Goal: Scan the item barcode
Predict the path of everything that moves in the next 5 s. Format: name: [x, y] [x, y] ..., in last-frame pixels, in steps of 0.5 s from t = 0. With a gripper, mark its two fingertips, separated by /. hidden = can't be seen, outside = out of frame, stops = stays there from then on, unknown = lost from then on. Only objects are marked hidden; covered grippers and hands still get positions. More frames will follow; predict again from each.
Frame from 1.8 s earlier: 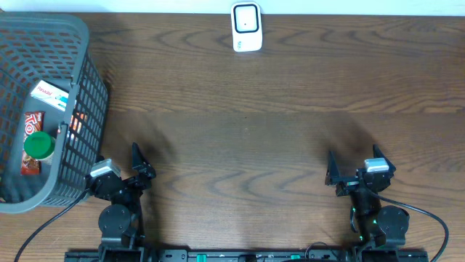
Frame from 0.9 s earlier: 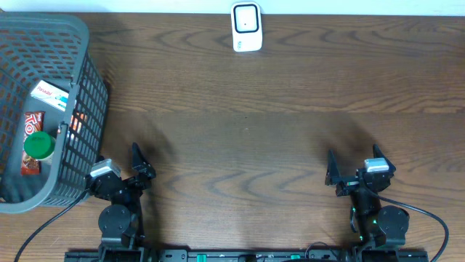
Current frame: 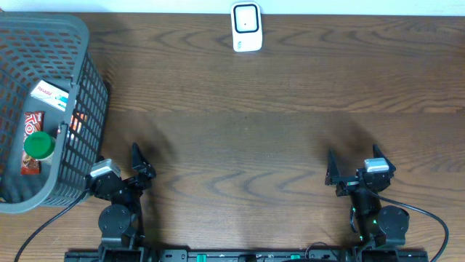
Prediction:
left gripper: [92, 154]/[134, 143] [92, 154]/[134, 143] [92, 154]/[134, 143] [92, 154]/[135, 142] [104, 145]/[148, 137] [129, 116]/[169, 116] [94, 73]/[123, 79] outside [0, 116]/[22, 116] [12, 129]/[35, 124] [21, 137]/[45, 123]

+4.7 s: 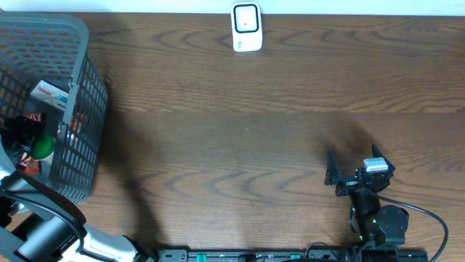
white jar with green lid: [41, 147] [41, 147] [41, 147] [36, 144] hidden [205, 93] [209, 125] stops
left gripper: [18, 135]/[42, 127] [23, 138]/[46, 120] [31, 151]/[55, 135] [21, 143]/[44, 126] outside [191, 93]/[219, 89] [190, 122]/[224, 115] [182, 87]/[217, 80] [0, 91]/[23, 79] [52, 116]/[68, 102] [62, 125]/[81, 115]

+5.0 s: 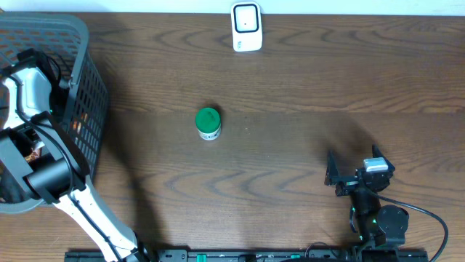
small orange tissue pack: [73, 125] [74, 125] hidden hidden [260, 133] [258, 137] stops
left gripper: [62, 125]/[81, 115] [62, 125]/[81, 115] [35, 84]/[58, 73] [217, 106]/[243, 102] [249, 126]/[279, 125] [193, 79]/[223, 75] [7, 72]/[34, 58] [27, 84]/[50, 66] [43, 94]/[62, 74] [46, 99]/[62, 80] [49, 104]/[61, 86]

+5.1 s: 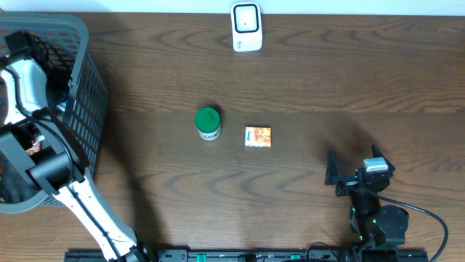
white Panadol box: [52, 97] [51, 100] [49, 104] [63, 87] [120, 68] [237, 87] [270, 98] [278, 114] stops
left gripper: [49, 105]/[61, 87] [47, 108]/[60, 91] [45, 111]/[58, 94] [58, 97]/[74, 79] [114, 83]/[134, 63] [234, 102]/[252, 82] [271, 116]/[284, 98] [279, 138]/[294, 112] [166, 98]/[187, 75] [72, 72]/[98, 53] [53, 107]/[77, 94]

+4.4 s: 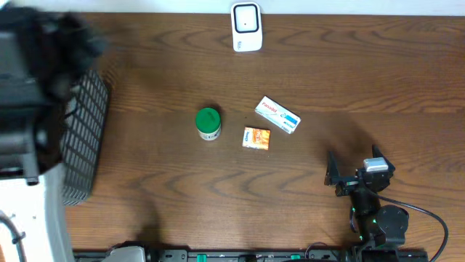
red Top candy bar: hidden hidden [30, 148] [30, 148] [31, 149] [31, 150] [31, 150] [30, 149] [26, 134] [49, 47] [259, 112]
left gripper: [76, 65]/[102, 45] [57, 100]/[81, 85] [38, 135]/[61, 126] [27, 146]/[49, 139] [22, 142]/[44, 134] [18, 138]/[40, 127] [23, 153]/[48, 143] [22, 153]/[42, 148] [19, 137]/[36, 132] [51, 64]/[60, 57] [260, 121]/[262, 115]

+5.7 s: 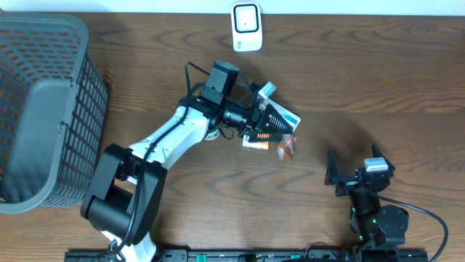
red Top candy bar: [287, 146] [291, 162] stops
left gripper: [291, 136]/[293, 129] [290, 93]/[292, 90] [247, 76]/[259, 70] [145, 47]/[187, 44] [40, 91]/[94, 88] [0, 183]/[59, 171] outside [0, 244]/[51, 229] [34, 190]/[85, 178] [69, 150]/[118, 141] [90, 143]/[133, 136]
right gripper: [330, 151]/[374, 144] [330, 151]/[374, 144] [330, 151]/[374, 144] [330, 151]/[374, 144] [330, 151]/[374, 144] [330, 151]/[374, 144] [330, 151]/[374, 144] [330, 150]/[375, 144] [322, 156]/[364, 147] [309, 164]/[344, 144] [296, 172]/[322, 135]

